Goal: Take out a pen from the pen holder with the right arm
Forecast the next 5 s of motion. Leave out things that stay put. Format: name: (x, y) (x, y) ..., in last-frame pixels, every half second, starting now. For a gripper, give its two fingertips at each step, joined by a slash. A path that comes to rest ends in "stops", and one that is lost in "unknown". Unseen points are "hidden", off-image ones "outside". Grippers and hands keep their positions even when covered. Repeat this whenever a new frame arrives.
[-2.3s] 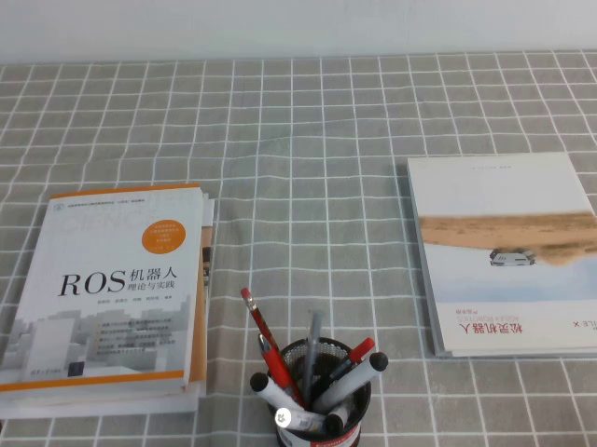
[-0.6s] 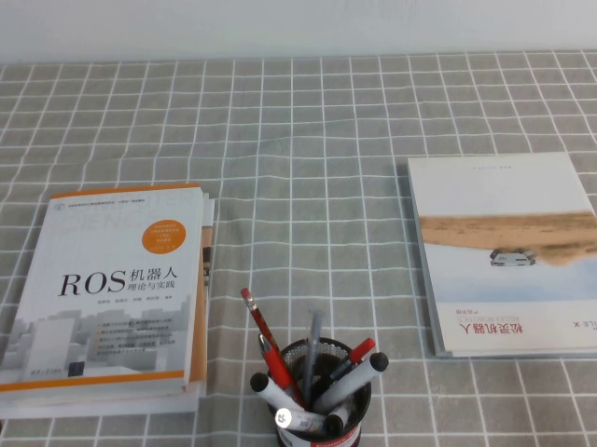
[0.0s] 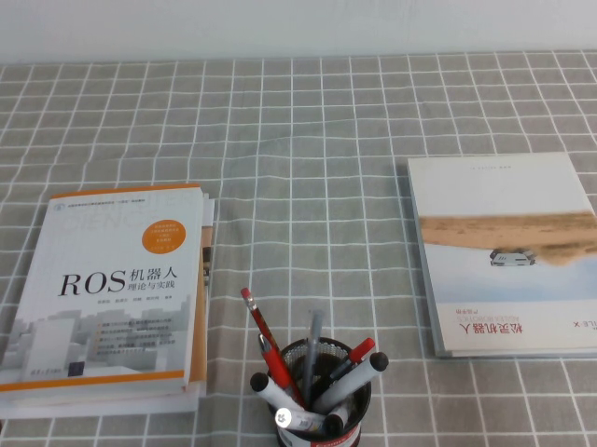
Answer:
white marker with black cap: (340, 414) (340, 414) (340, 414) (340, 414) (340, 414) (340, 414) (340, 414) (336, 411) (331, 407) (334, 399) (333, 395)
black robot gripper: outside outside outside outside (392, 377)/(363, 434) (368, 380)/(341, 437) (344, 383)/(319, 440) (337, 385)/(313, 427) (333, 387)/(312, 410) (338, 358)/(321, 386) (329, 344)/(313, 372)

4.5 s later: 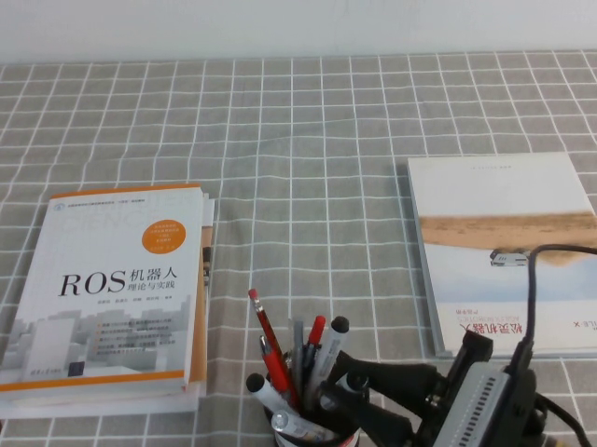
white marker with black cap: (334, 399) (333, 395) (354, 249) (403, 185) (392, 206) (381, 227) (361, 243) (335, 250) (327, 250) stops
black robot gripper: (338, 358)/(321, 386) (329, 344)/(313, 372) (352, 189)/(330, 215) (397, 133)/(383, 141) (385, 158)/(374, 167) (373, 183)/(364, 193) (358, 183)/(359, 203) (385, 159)/(396, 187) (534, 181)/(537, 202) outside outside

